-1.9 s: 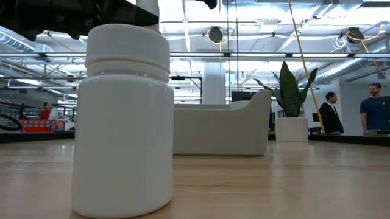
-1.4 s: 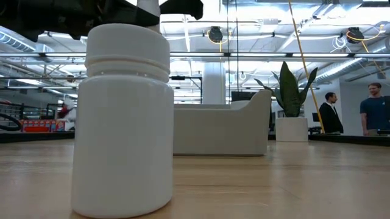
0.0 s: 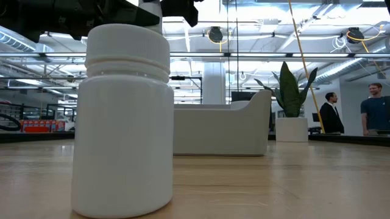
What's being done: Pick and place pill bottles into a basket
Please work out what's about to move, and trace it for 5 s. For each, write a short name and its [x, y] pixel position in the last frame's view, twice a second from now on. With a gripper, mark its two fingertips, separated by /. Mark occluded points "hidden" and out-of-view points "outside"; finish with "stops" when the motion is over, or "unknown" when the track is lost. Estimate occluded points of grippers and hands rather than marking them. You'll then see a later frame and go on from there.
small white pill bottle: [151, 15] [164, 22] [168, 42] [171, 63] hidden hidden hidden hidden hidden hidden hidden
light grey plastic basket: [206, 127] [206, 127] [206, 127] [206, 127] [206, 127] [206, 127] [200, 127] [189, 127] [185, 127] stops
robot's left gripper: [161, 35]/[159, 21] [154, 57]/[148, 35] [125, 27]/outside [109, 32]/[97, 7] [109, 33]/[98, 10] [109, 33]/[98, 10] [109, 33]/[98, 9] [109, 32]/[97, 8] [109, 33]/[96, 9] [109, 34]/[96, 8] [97, 36]/[76, 2]
robot's right gripper: [145, 7]/[149, 18] [158, 9]/[162, 17] [161, 33]/[165, 40] [166, 54]/[171, 62] [159, 80]/[165, 85] [159, 108]/[165, 111] [159, 118]/[165, 119] [155, 116]/[164, 119] [150, 106]/[161, 110] [149, 49]/[158, 59] outside

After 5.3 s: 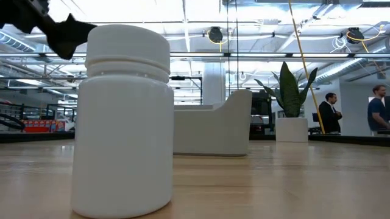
small white pill bottle: [124, 120] [124, 120] [124, 120] [124, 120] [124, 120] [124, 120] [126, 115] [150, 32] [178, 26] [189, 54] [188, 73]
robot's left gripper: [106, 29]/outside outside outside [172, 29]/outside [172, 73]/[115, 17] [166, 76]/[118, 34] [163, 71]/[135, 46] [164, 2]/outside [185, 20]/[185, 11] [193, 42]/[194, 34] [191, 65]/[192, 59]

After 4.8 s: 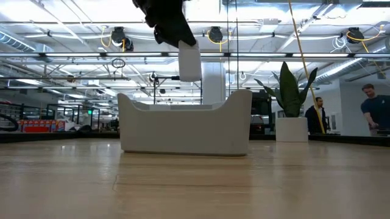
small white pill bottle: [190, 61] [185, 91] [190, 110] [194, 126] hidden hidden [197, 127] stops
robot's left gripper: [192, 52]/[193, 45] [188, 78]/[189, 72] [194, 98]/[196, 93] [198, 115]/[200, 111] [198, 115]/[201, 112] [198, 115]/[202, 111] [199, 107]/[204, 102] [196, 75]/[195, 65] [135, 18]/outside [28, 9]/outside outside

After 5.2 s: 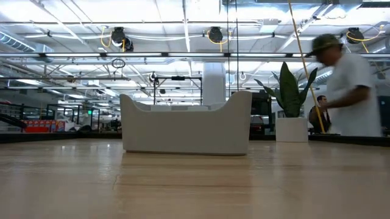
robot's left gripper: outside outside outside outside outside outside outside outside outside [8, 18]/outside outside

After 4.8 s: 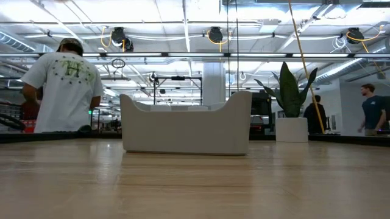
larger white pill bottle: hidden hidden hidden [169, 11] [173, 53] [178, 77] [180, 97] [179, 114] [183, 118] [185, 125] [185, 125]
robot's left gripper: outside outside outside [160, 4]/outside [172, 52]/[170, 44] [175, 68]/[172, 61] [178, 95]/[173, 91] [177, 101]/[172, 98] [183, 103]/[178, 100] [185, 109]/[180, 106] [184, 110]/[180, 108]

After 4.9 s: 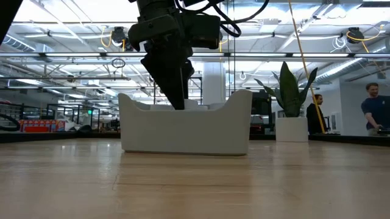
robot's left gripper: [185, 110]/[180, 108] [174, 106]/[168, 104] [183, 12]/outside outside outside outside outside outside outside outside outside

